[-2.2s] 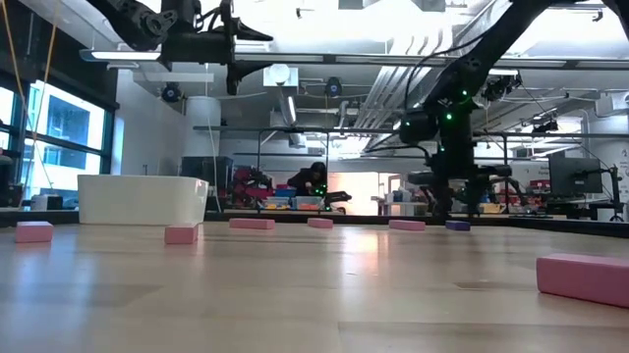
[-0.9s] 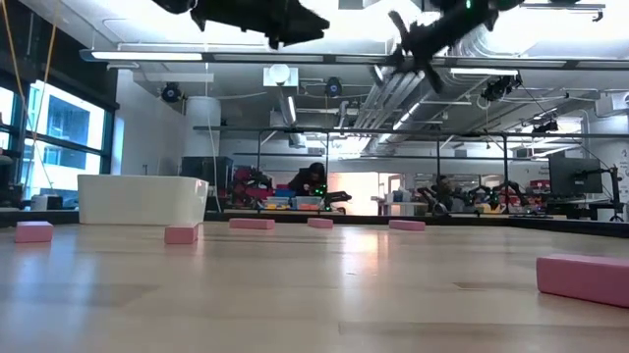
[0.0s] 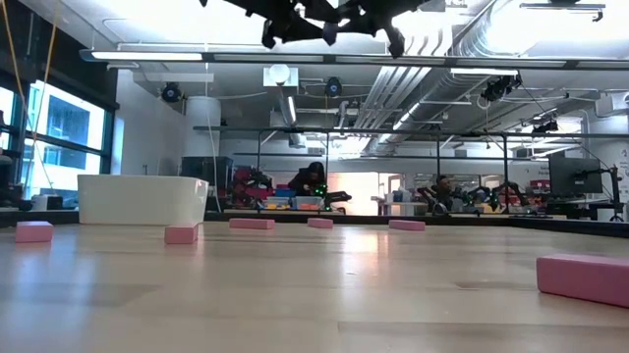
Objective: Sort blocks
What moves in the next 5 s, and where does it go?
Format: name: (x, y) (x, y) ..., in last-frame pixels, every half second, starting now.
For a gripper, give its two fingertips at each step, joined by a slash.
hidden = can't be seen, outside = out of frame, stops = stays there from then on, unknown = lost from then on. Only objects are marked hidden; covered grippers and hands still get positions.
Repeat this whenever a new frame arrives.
purple block: (330, 32) (327, 30) (213, 29) (99, 27) hidden hidden hidden hidden hidden hidden hidden
robot's left gripper: (328, 31)/(341, 18) (330, 32)/(338, 24) (322, 53)/(324, 52) (136, 46)/(136, 42) outside outside (42, 105)/(16, 66) (55, 197)/outside (57, 215)/outside (65, 217)/outside (55, 250)/outside
robot's right gripper: (333, 27)/(333, 27) (331, 23)/(331, 24) (349, 6)/(360, 23) (361, 47)/(376, 66) (348, 54)/(360, 74) (360, 42)/(371, 63) (355, 18)/(361, 46) outside/(353, 24) outside/(357, 18) stops

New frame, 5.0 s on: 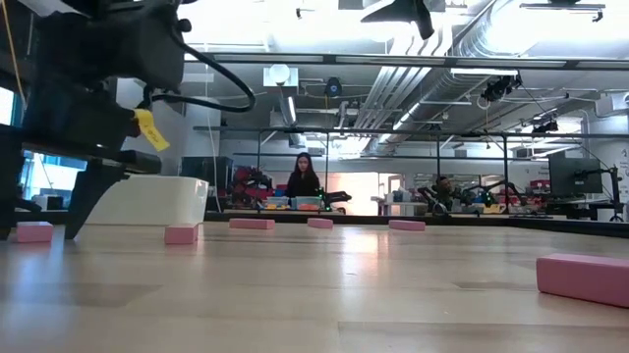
pink block: (34, 231) (103, 185) (146, 179) (172, 176) hidden hidden hidden hidden hidden hidden hidden
pink block: (181, 233) (181, 233) (181, 233) (181, 233) (181, 233) (189, 233) (210, 233) (222, 233) (215, 233) (192, 210) (211, 128)
robot's left gripper: (55, 250)/outside (126, 188)/(120, 187) (194, 134)/(196, 134) (172, 165)/(183, 167) (201, 121)/(198, 108) (215, 166)/(191, 164) (189, 226)/(138, 232) (246, 208)/(204, 219) (238, 242)/(196, 249) (188, 211)/(182, 210) (192, 137)/(193, 138)
robot's right gripper: outside/(358, 21) outside/(356, 15) outside outside outside outside outside outside/(359, 4) outside/(356, 11) outside/(358, 9) outside/(360, 1)

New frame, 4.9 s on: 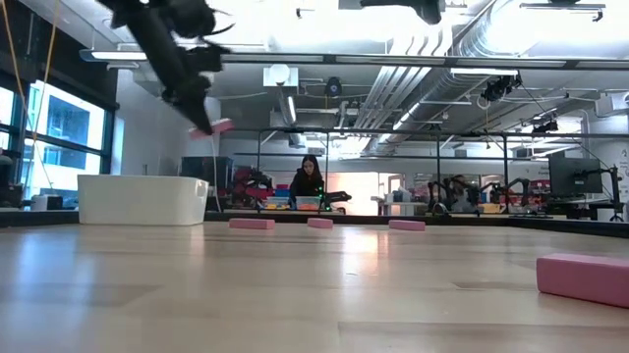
pink block: (252, 224) (252, 224) (252, 224) (252, 224) (252, 224) (249, 224) (236, 202) (244, 123) (203, 140) (169, 174) hidden
robot's left gripper: (210, 131)/(211, 132) (147, 168)/(152, 170) (175, 151)/(187, 149) (241, 171)/(239, 174) (268, 210)/(258, 211) (258, 227)/(245, 229) (235, 220)/(233, 219) (260, 112)/(259, 110) (195, 145)/(196, 145) (169, 165)/(176, 166) (208, 145)/(221, 131)
robot's right gripper: outside/(360, 3) outside outside outside/(362, 5) outside outside/(365, 2) outside/(366, 3) outside/(366, 4) outside/(365, 6) outside/(364, 16) outside/(358, 12)

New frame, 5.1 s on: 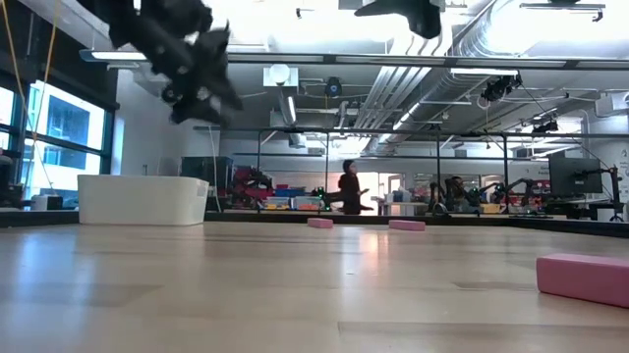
pink block: (590, 279) (590, 279) (590, 279) (606, 276) (554, 250) (456, 162) (357, 74) (277, 4) (274, 11) (272, 15) hidden
robot's left gripper: (229, 130)/(240, 113) (269, 83)/(275, 62) (266, 88)/(273, 69) (267, 84)/(274, 64) outside (221, 39)/(226, 22) (274, 9)/outside (282, 3)/outside (286, 1)/outside (246, 58)/(248, 57) (157, 178)/(159, 178)
robot's right gripper: outside/(355, 13) (488, 75)/(534, 143) (595, 239)/outside outside (472, 239)/(473, 239) (303, 63)/(303, 63) outside outside outside outside outside

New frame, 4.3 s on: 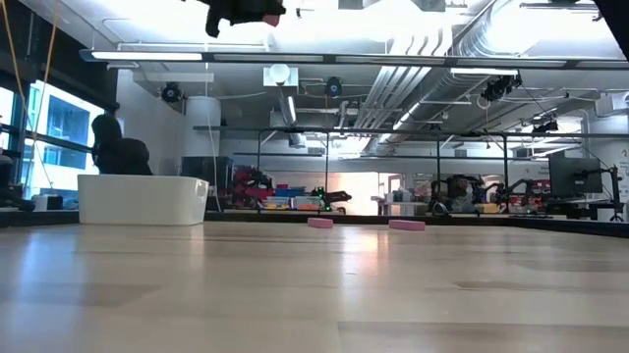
pink block: (407, 226) (407, 226) (407, 226) (407, 226) (407, 226) (407, 226) (407, 226) (407, 226) (402, 224) (397, 220) (339, 92)
robot's left gripper: (282, 14)/(283, 12) (172, 151)/(175, 151) (154, 185)/(161, 185) (195, 148)/(209, 143) (275, 54)/(276, 35) (262, 50)/(262, 34) (280, 80)/(288, 64) (290, 60)/(297, 42) (290, 58)/(297, 42) (290, 58)/(297, 43) (296, 50)/(300, 40)
robot's right gripper: outside outside outside outside (348, 12)/(364, 22) (358, 156)/(371, 160) (404, 200)/(415, 201) (405, 212)/(417, 215) (400, 229)/(414, 230) (401, 231)/(404, 231) (336, 101)/(336, 101)

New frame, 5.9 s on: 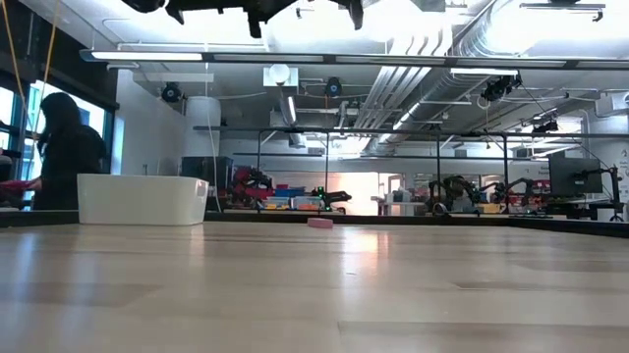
pink block: (320, 223) (320, 223) (320, 223) (320, 223) (320, 223) (320, 223) (320, 223) (320, 223) (321, 223) (324, 217) (339, 182)
robot's left gripper: outside outside outside (294, 8)/(295, 6) (186, 140)/(188, 140) (171, 154)/(184, 155) (253, 117)/(266, 108) (247, 64)/(258, 54) (235, 55)/(246, 45) (233, 59)/(245, 49) (238, 56)/(248, 46)
robot's right gripper: outside outside outside outside/(311, 1) (328, 1)/(335, 25) (327, 5)/(335, 28) (331, 51)/(344, 71) (323, 186)/(346, 191) (323, 225)/(347, 227) (334, 229)/(336, 229) (349, 173)/(349, 173)

